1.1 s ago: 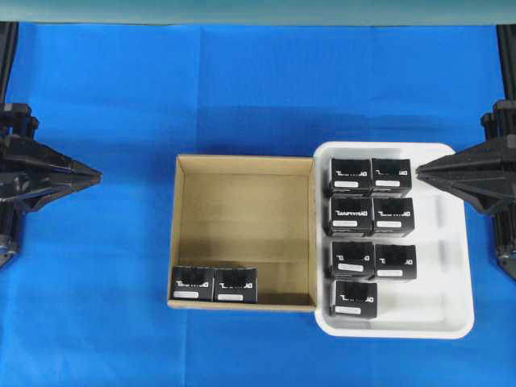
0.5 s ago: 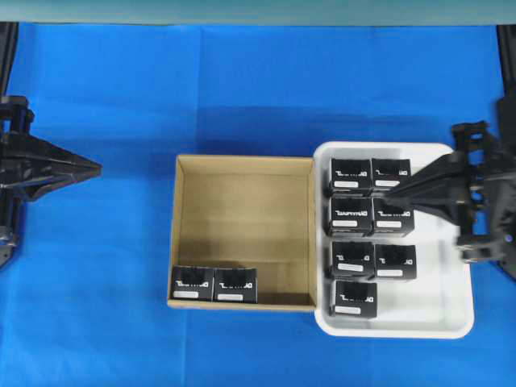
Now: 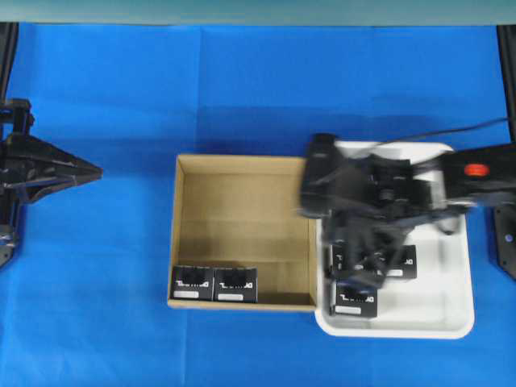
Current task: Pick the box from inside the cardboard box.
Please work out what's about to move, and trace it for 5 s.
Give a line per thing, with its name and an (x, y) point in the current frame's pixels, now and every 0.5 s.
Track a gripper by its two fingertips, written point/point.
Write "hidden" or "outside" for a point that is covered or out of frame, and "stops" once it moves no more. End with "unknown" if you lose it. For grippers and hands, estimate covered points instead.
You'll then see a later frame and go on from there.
small black box with white label: (235, 285) (235, 285) (235, 285) (235, 285) (235, 285) (235, 285) (235, 279) (235, 272) (235, 264) stops
robot's left gripper: (85, 161)/(85, 161) (87, 164)/(87, 164) (85, 164)/(85, 164) (85, 164)/(85, 164) (85, 164)/(85, 164) (87, 165)/(87, 165) (88, 165)/(88, 165) (95, 168)/(95, 168) stops
robot's right gripper: (328, 244)/(328, 242) (269, 253)/(270, 247) (256, 282)/(256, 241) (241, 299)/(244, 247) (235, 304)/(236, 254) (232, 311)/(233, 262) (231, 298)/(233, 249) (231, 277)/(235, 230) (231, 279)/(232, 230) (233, 290)/(231, 240) (226, 283)/(223, 232)

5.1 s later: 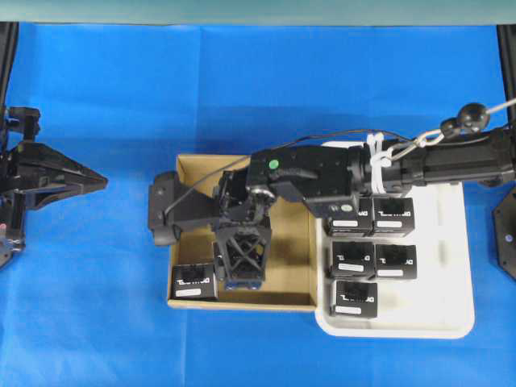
small black box with white label: (235, 260) (235, 260) (236, 258) (265, 246) (332, 240) (400, 286) (411, 301) (405, 300) stops
robot's right gripper: (229, 284)/(224, 232) (235, 289)/(228, 237) (233, 279)/(230, 244) (241, 252)/(239, 218) (345, 266)/(342, 227) (414, 308)/(409, 270) (414, 325)/(408, 289) (407, 323)/(402, 288) (404, 322)/(402, 287) (401, 331)/(398, 280) (393, 329)/(390, 276)

